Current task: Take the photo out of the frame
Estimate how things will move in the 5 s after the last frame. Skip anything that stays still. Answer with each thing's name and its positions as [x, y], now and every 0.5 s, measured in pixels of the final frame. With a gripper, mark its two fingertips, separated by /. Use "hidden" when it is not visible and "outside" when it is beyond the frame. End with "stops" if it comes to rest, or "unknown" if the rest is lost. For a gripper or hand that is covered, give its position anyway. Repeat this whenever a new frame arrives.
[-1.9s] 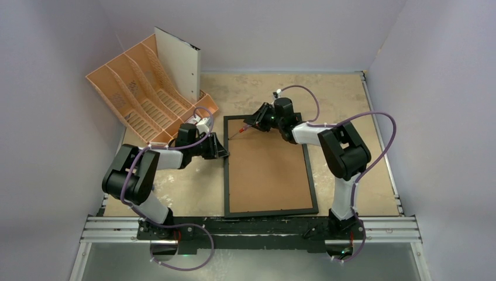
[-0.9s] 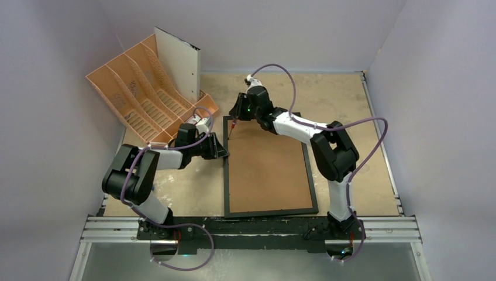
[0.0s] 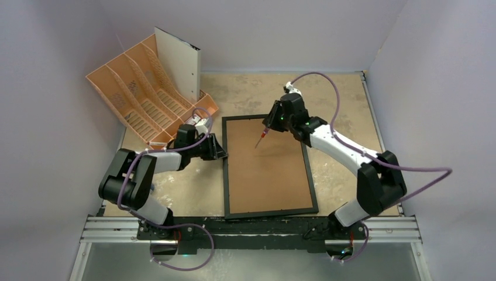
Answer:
red and blue screwdriver: [264, 134] [257, 153] [257, 154] [257, 154] [259, 157] [260, 161] [261, 165] [267, 162] [295, 146] [315, 138] [316, 139]
robot's left gripper: [223, 154]/[227, 154] [232, 146]/[240, 152] [243, 156]/[251, 167] [252, 169]/[253, 171] [252, 170]/[252, 172] [248, 175]/[248, 177] [249, 179]/[249, 180] [247, 167]/[250, 184] [219, 151]/[234, 158] [217, 170]/[233, 173] [219, 173]/[234, 176]
robot's right gripper: [264, 122]/[267, 123] [255, 140]/[258, 140] [253, 143]/[255, 143] [253, 143]/[255, 144] [252, 152]/[260, 152] [259, 159]/[265, 156] [262, 166]/[263, 164] [263, 166]/[264, 165] [300, 137]/[304, 138] [310, 140]/[314, 141] [316, 132]/[320, 133]

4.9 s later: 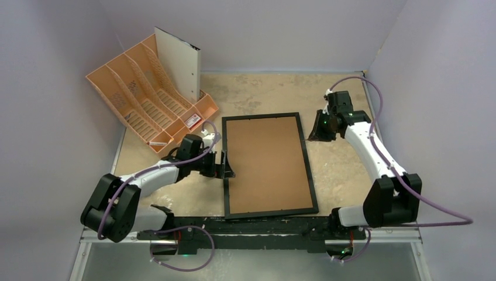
black picture frame with brown backing: [267, 165] [268, 165] [271, 165] [277, 165] [282, 165] [284, 165] [284, 165] [284, 165] [284, 165] [283, 163] [280, 160]
red and blue screwdriver: [316, 139] [317, 138] [320, 137] [323, 134] [317, 126] [330, 132] [346, 146] [347, 169] [342, 186] [338, 189] [335, 183]
robot's left gripper: [219, 172]/[234, 175] [220, 178]/[235, 181] [228, 183]/[241, 186] [241, 192]/[253, 195] [252, 199]/[265, 201] [242, 183]/[259, 187] [248, 105]/[262, 111] [253, 111]/[265, 119] [249, 107]/[260, 117] [249, 114]/[259, 123] [248, 119]/[257, 127]
robot's right gripper: [311, 137]/[315, 138] [315, 135]/[318, 136] [316, 135]/[319, 136] [318, 136]/[322, 137] [310, 127]/[313, 128] [321, 118]/[324, 119] [341, 143]/[345, 146] [344, 172]/[347, 175] [336, 192]/[339, 195] [334, 194]/[337, 198] [330, 187]/[333, 191]

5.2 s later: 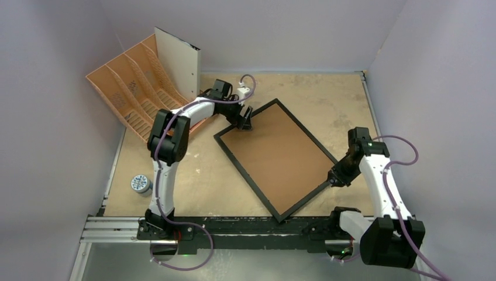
red and blue screwdriver: [334, 181] [337, 155] [329, 142] [346, 133] [339, 145] [334, 145] [329, 138] [325, 138] [281, 132] [268, 150] [266, 160]
robot's left gripper: [242, 122]/[252, 130] [227, 138]/[241, 144] [222, 162]/[236, 166] [223, 152]/[238, 156] [224, 153]/[238, 156] [224, 159]/[237, 162] [223, 169]/[235, 171] [214, 178]/[229, 179] [222, 126]/[237, 138] [238, 128]/[243, 148] [249, 145]/[246, 157]
robot's right gripper: [328, 181]/[331, 184] [330, 155]/[333, 158] [322, 139]/[324, 141] [342, 130]/[344, 132] [334, 143]/[337, 145] [333, 144]/[335, 146] [324, 135]/[327, 136] [321, 136]/[323, 138] [279, 133]/[282, 132] [270, 161]/[272, 159] [267, 166]/[268, 163]

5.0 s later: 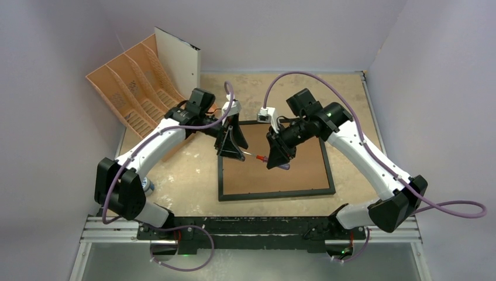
red and blue screwdriver: [266, 160] [266, 160] [265, 161] [266, 152] [265, 144] [265, 144] [265, 144] [261, 148] [257, 152] [247, 162] [243, 162]
robot's left gripper: [249, 146]/[245, 157] [249, 150]/[246, 157] [248, 156]/[248, 157] [246, 152]/[246, 153] [248, 146]/[248, 147] [249, 146]/[249, 147] [249, 146]/[249, 147] [222, 138]/[235, 143] [208, 175]/[221, 174] [216, 183]/[226, 183] [217, 181]/[223, 181]
robot's right gripper: [267, 165]/[268, 163] [266, 166]/[267, 163] [263, 167]/[268, 157] [278, 145]/[283, 139] [271, 147]/[271, 141] [267, 146]/[267, 143] [266, 145]/[266, 144] [266, 140]/[267, 139] [258, 150]/[260, 150] [248, 162]/[250, 162] [243, 162]/[245, 162]

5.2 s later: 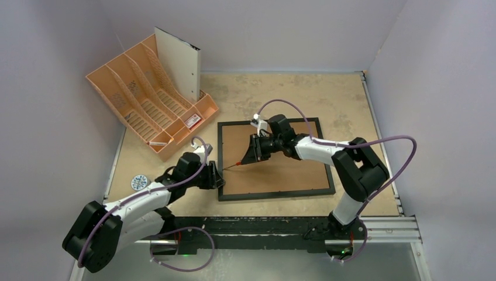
red and blue screwdriver: [242, 162] [242, 162] [241, 163] [237, 161] [230, 159] [226, 158] [233, 152] [241, 140] stops
robot's right gripper: [242, 162]/[244, 162] [242, 163]/[243, 163] [241, 164]/[243, 165] [238, 161]/[240, 161] [226, 157]/[229, 156] [222, 159]/[226, 158] [234, 149]/[238, 149] [238, 133]/[241, 134] stops

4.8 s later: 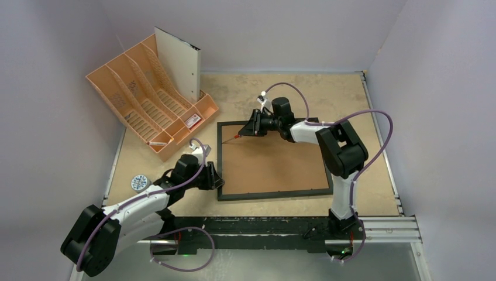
black picture frame with brown backing: [273, 158] [272, 158] [270, 156] [269, 155] [267, 152] [265, 152] stops
red and blue screwdriver: [239, 136] [240, 136] [239, 137] [236, 134] [229, 131] [224, 131] [219, 132] [224, 133] [231, 133] stops
robot's left gripper: [218, 181]/[223, 181] [218, 181]/[223, 181] [218, 181]/[223, 181] [218, 180]/[223, 181] [218, 180]/[223, 180] [217, 179]/[222, 180] [216, 179]/[221, 180] [211, 176]/[219, 176] [197, 166]/[207, 163] [206, 160]/[213, 157] [210, 160]/[214, 158]
robot's right gripper: [239, 134]/[241, 134] [240, 134]/[241, 134] [239, 135]/[240, 136] [236, 132]/[238, 133] [227, 129]/[229, 128] [218, 128]/[221, 127] [211, 130]/[214, 128] [226, 128]/[229, 128] stops

